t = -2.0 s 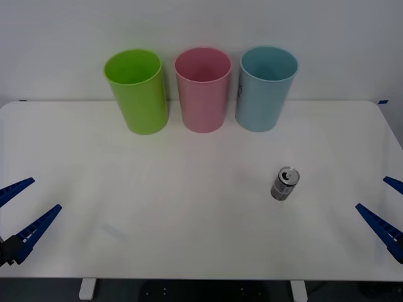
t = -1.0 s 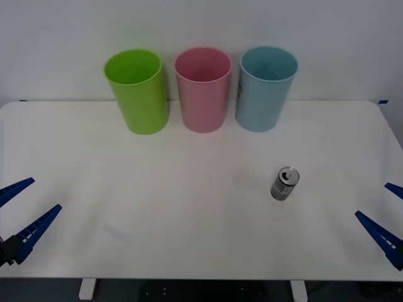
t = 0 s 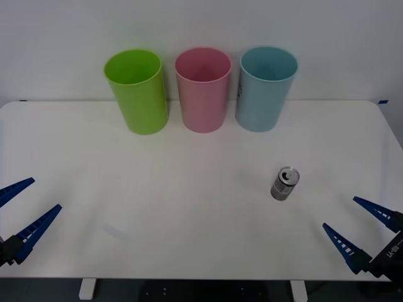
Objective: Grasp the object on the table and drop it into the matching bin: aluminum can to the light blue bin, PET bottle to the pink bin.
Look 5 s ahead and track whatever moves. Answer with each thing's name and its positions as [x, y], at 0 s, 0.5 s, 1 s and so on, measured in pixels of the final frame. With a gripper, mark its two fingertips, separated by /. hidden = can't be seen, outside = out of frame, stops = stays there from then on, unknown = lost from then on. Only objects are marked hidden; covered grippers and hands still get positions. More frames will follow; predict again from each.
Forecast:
silver aluminum can: [285, 184] [285, 184] [285, 184] [285, 184] [285, 184] [285, 184] [286, 184] [288, 181] [292, 174] [298, 155] [306, 128]
robot's right gripper: [327, 224]/[354, 200] [305, 214]/[334, 193] [288, 207]/[318, 188] [278, 200]/[307, 183] [268, 190]/[296, 174] [264, 186]/[292, 170] [272, 182]/[285, 174] [278, 177]/[280, 176] [283, 168]/[285, 167] [288, 148]/[290, 147] [295, 120]/[297, 120]

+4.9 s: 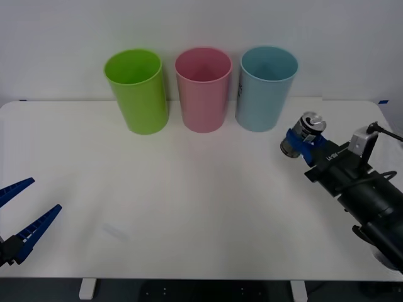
silver aluminum can: [303, 135] [315, 111] [312, 87] [308, 62] [295, 44] [282, 34] [278, 33] hidden hidden hidden hidden
robot's right gripper: [293, 127]/[294, 126] [303, 103]/[305, 102] [307, 75]/[309, 74] [296, 56]/[298, 55] [284, 38]/[286, 37] [272, 29]/[273, 29] [269, 29]/[272, 29] [257, 31]/[285, 24] [256, 31]/[287, 24] [263, 39]/[292, 30] [272, 50]/[301, 39]

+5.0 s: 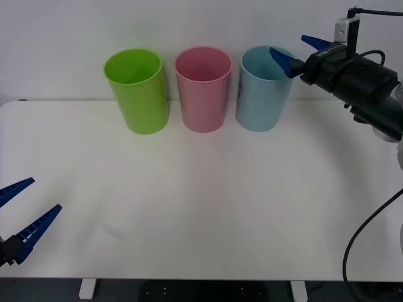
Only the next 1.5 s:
robot's right gripper: [272, 50]/[301, 39] [280, 83]/[308, 66] [287, 130]/[315, 103] [299, 174]/[323, 142]

